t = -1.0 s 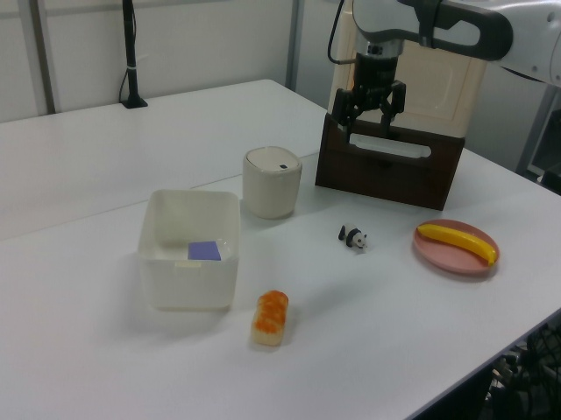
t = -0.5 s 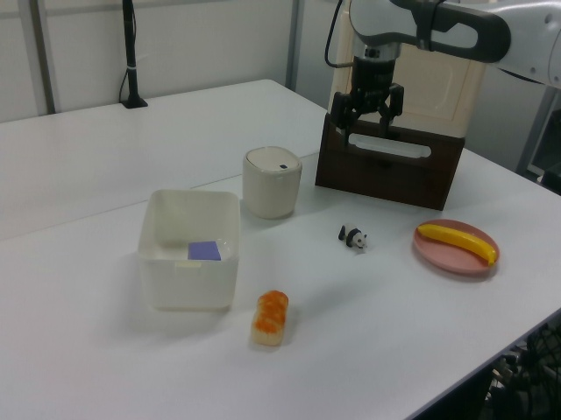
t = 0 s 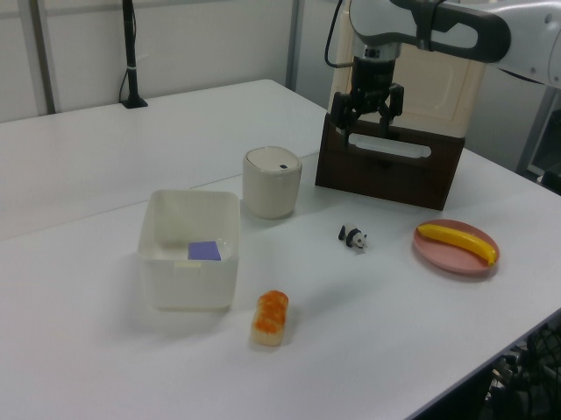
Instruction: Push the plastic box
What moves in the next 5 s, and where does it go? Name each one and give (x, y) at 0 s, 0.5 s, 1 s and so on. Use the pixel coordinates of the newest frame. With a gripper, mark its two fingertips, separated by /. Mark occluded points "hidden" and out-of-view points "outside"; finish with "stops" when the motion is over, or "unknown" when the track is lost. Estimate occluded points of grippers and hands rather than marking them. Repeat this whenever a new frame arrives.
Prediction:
white plastic box: (189, 249) (189, 249) (189, 249) (189, 249) (189, 249) (189, 249) (189, 249) (181, 249) (160, 249) stops
gripper: (382, 136)/(346, 144) (382, 136)/(346, 144) (382, 136)/(346, 144) (377, 141)/(342, 150) (357, 154)/(338, 167) (307, 181)/(302, 200) (265, 212)/(266, 236) (245, 222)/(245, 248) (219, 236)/(215, 264) (230, 208)/(221, 234) (324, 161)/(297, 176)

